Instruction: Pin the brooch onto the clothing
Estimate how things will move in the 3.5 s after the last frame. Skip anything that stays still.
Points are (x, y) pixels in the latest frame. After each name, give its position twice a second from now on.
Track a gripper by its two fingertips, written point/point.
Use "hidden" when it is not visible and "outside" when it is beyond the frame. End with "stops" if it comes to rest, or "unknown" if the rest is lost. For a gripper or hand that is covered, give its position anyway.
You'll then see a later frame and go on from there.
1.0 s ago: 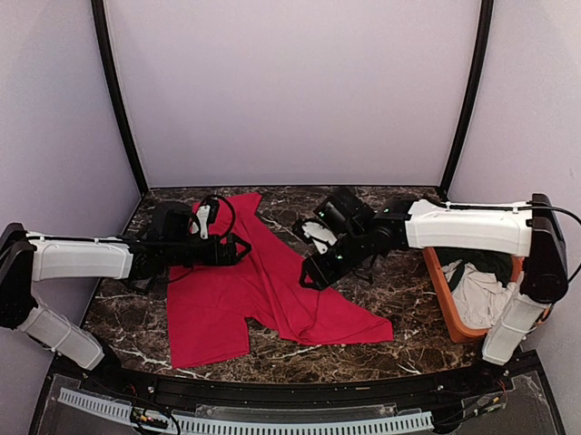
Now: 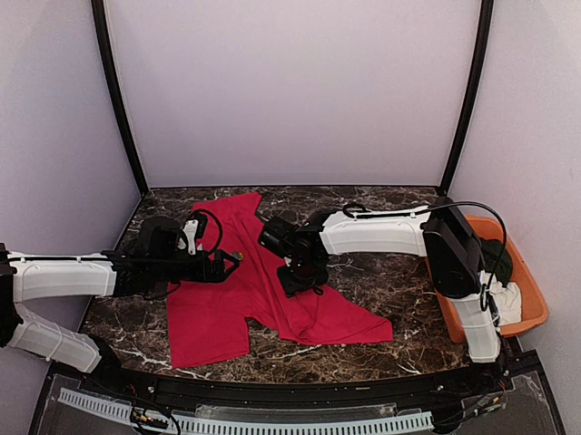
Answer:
red T-shirt: (258, 286) (258, 286) (260, 285) (268, 280) (279, 274) (286, 270) stops
round silver brooch: hidden hidden hidden hidden (294, 258) (308, 250) (315, 246) (315, 246)
robot's left gripper: (211, 262)/(238, 263) (210, 265)/(237, 266) (210, 269)/(237, 270) (210, 270)/(236, 272) (207, 275)/(234, 277) (202, 288)/(229, 290) (191, 272)/(221, 274) (148, 225)/(177, 233)
robot's right gripper: (290, 290)/(310, 283) (294, 290)/(307, 285) (306, 277)/(306, 277) (355, 224)/(356, 224) (367, 195)/(368, 195) (382, 179)/(385, 178) (359, 187)/(392, 175) (375, 241)/(408, 228)

